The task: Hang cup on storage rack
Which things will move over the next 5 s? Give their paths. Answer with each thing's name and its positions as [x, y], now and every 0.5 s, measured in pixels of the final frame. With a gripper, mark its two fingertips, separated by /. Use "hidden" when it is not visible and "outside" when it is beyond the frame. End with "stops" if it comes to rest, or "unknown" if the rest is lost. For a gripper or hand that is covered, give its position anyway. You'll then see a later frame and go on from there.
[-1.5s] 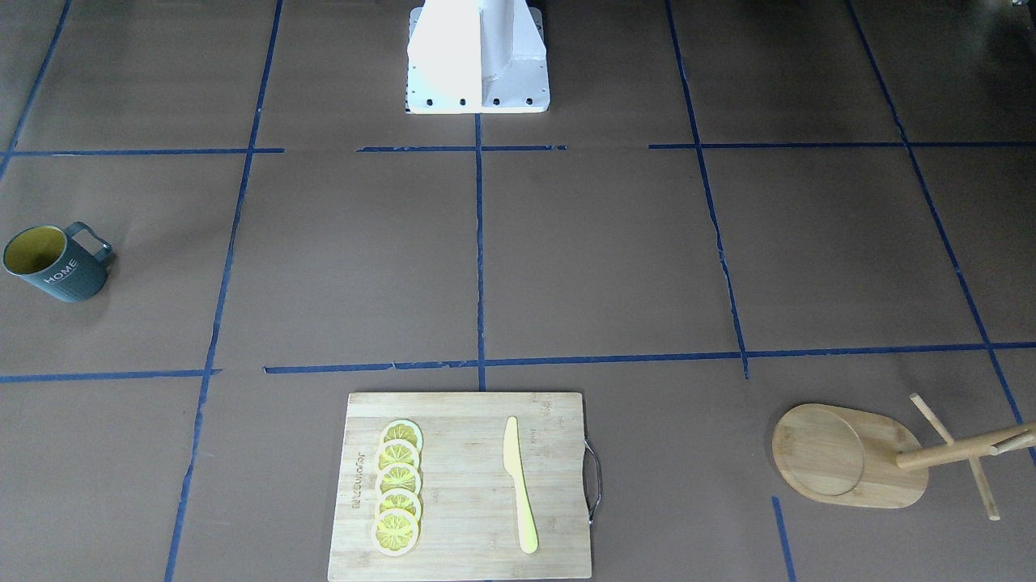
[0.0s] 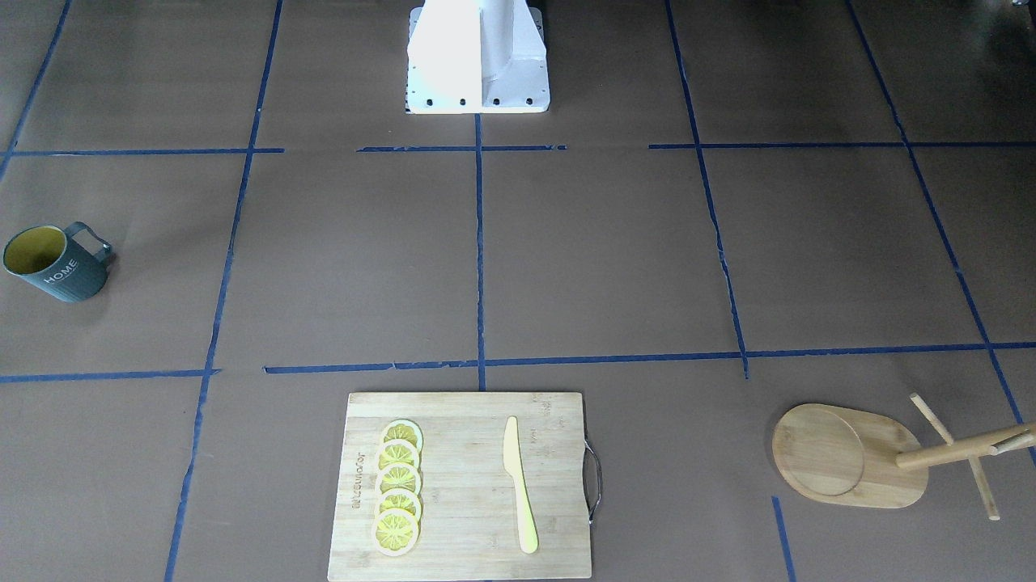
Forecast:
blue mug: [60, 264] [60, 264] [60, 264] [68, 262] [85, 260] [102, 257] [190, 255] [380, 255] [448, 260] [471, 267] [477, 268]
robot's right gripper: outside outside outside outside [20, 240]/outside [7, 247]/[1, 248] [124, 243]/[121, 244] [347, 241]/[344, 242] [427, 258]/[425, 258] [433, 262]/[430, 262] [446, 260]/[437, 261]

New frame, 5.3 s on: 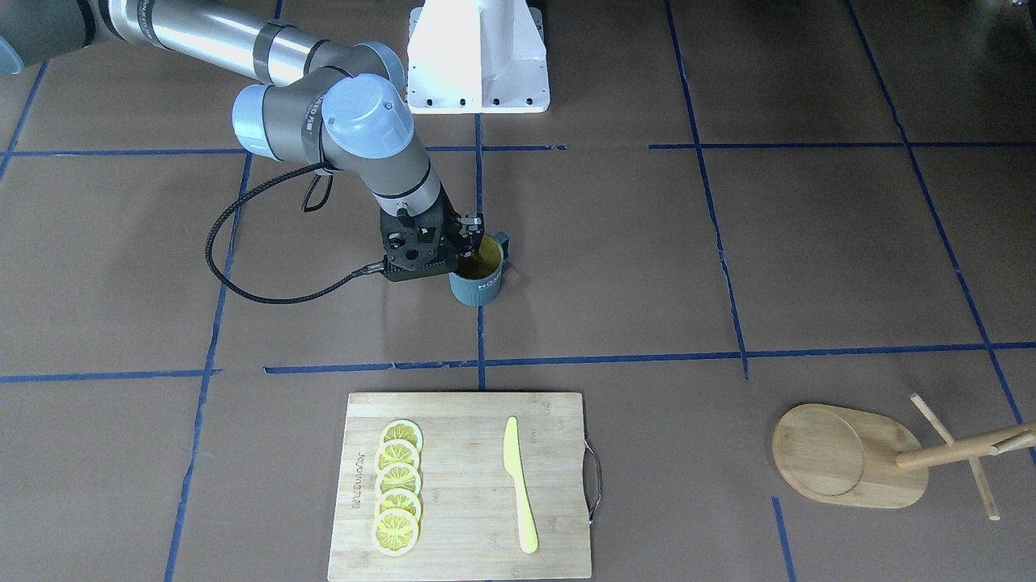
robot's left gripper: outside outside/[1008, 173] [918, 217]/[858, 187] [753, 227]/[701, 192] [630, 248]/[582, 210] [567, 265]/[527, 223] [531, 244]/[497, 202] [522, 246]/[484, 209] [521, 256]/[483, 224] [516, 261]/[484, 236] [512, 264]/[485, 243]
robot's right gripper: [459, 257]/[430, 261] [418, 249]/[355, 258] [294, 253]/[231, 255] [147, 262]/[84, 260] [29, 258]/outside outside stops

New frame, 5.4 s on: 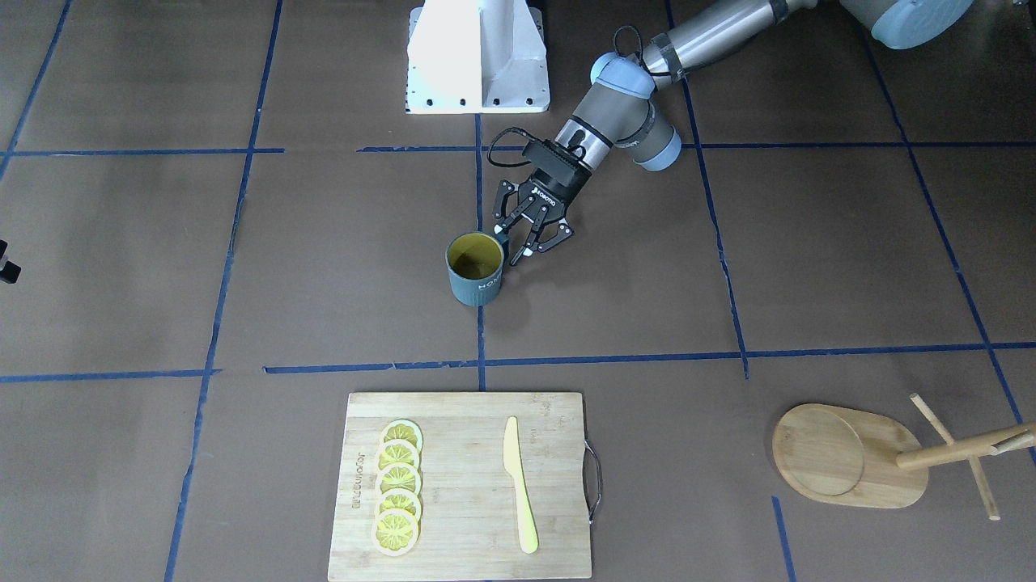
blue mug: [476, 268] [476, 265] [507, 276] [558, 295] [649, 336] [760, 387] [872, 439] [929, 461] [945, 462] [957, 461] [964, 458]
robot's left gripper: [508, 264]/[487, 248] [500, 257]/[491, 249] [496, 242]/[486, 233] [536, 258]/[525, 249] [634, 313]/[627, 307] [761, 364]/[766, 366] [866, 408]/[879, 414] [916, 426]/[936, 435] [928, 421]/[950, 430] [936, 419]/[958, 428] [946, 418]/[968, 426]

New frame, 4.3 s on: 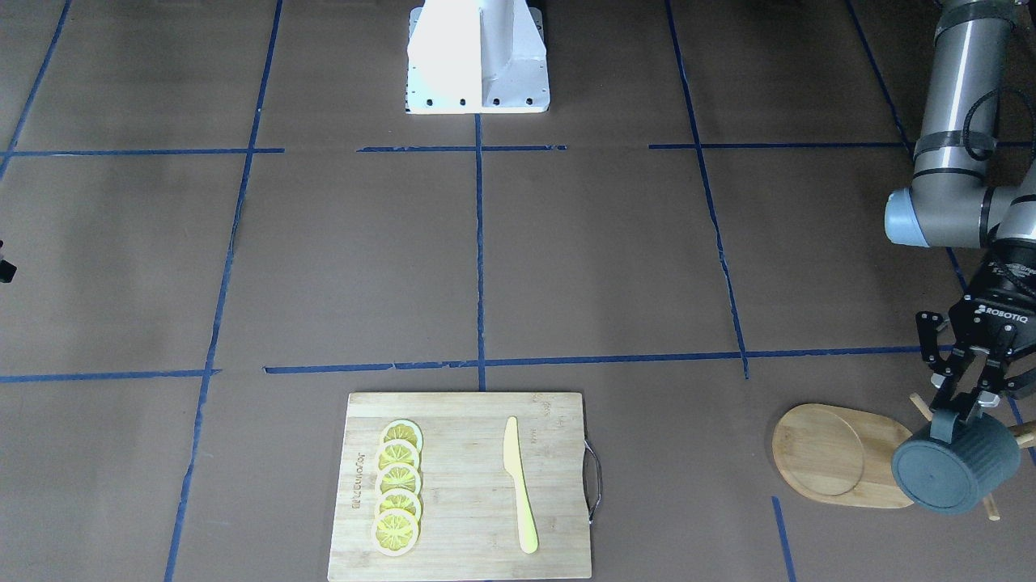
blue mug: [955, 462] [962, 459] [968, 456] [974, 456] stops
robot's left gripper: [933, 418]/[954, 427] [944, 419]/[966, 428] [948, 416]/[970, 424] [951, 407]/[975, 417] [928, 385]/[1008, 417] [917, 351]/[991, 374] [959, 336]/[972, 330] outside/[996, 332] outside outside outside

